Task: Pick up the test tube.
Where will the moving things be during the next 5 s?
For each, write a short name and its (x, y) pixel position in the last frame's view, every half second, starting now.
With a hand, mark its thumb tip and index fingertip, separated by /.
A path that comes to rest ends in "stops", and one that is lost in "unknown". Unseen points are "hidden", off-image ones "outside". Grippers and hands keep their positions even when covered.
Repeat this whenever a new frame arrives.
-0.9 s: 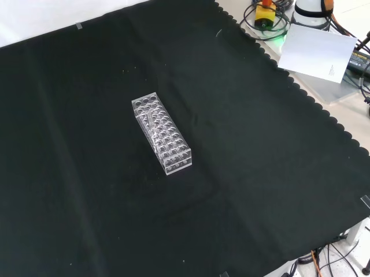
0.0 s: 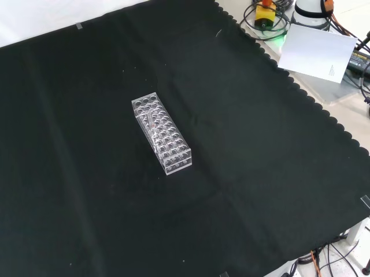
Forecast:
white five-fingered robot hand: outside outside outside (193, 28)/(147, 28) (183, 42)/(143, 46) (173, 68)/(137, 74) (167, 84)/(134, 93) (167, 96)/(135, 107) (167, 103)/(138, 115) (164, 107)/(137, 118) (161, 110)/(137, 121)

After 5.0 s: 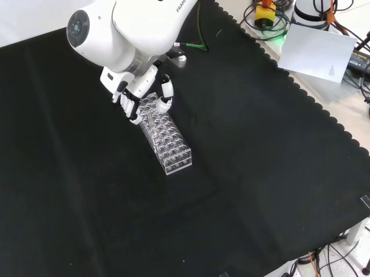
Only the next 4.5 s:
clear test tube: (153, 132) (153, 132) (153, 132) (153, 131) (155, 131) (154, 130) (152, 129) (151, 125) (148, 116) (145, 110)
white five-fingered robot hand: (161, 110)/(137, 121) (161, 113)/(139, 123) (160, 115)/(141, 124) (160, 116)/(145, 123) (160, 114)/(149, 120) (157, 113)/(147, 118) (154, 112)/(145, 117) (153, 109)/(144, 114) (152, 102)/(142, 107) (151, 97)/(142, 101)

